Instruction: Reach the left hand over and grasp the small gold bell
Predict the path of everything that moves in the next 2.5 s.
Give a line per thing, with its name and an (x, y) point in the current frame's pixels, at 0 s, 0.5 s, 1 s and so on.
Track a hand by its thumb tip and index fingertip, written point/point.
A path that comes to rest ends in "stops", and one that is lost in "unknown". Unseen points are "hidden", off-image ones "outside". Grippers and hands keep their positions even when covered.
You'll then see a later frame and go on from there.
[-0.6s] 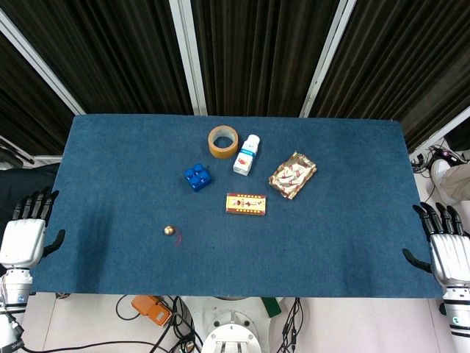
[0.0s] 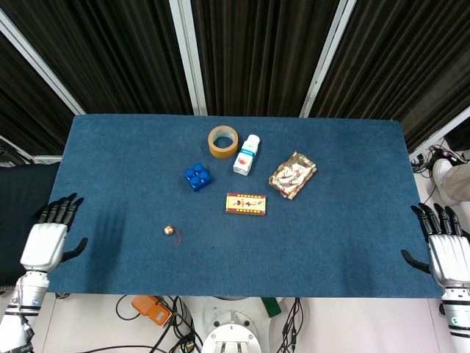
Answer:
left hand: (86, 239)/(82, 199) (134, 251)/(140, 215) (154, 249)/(163, 222) (162, 244)/(167, 226) (166, 241)/(169, 229) (167, 240)/(168, 232)

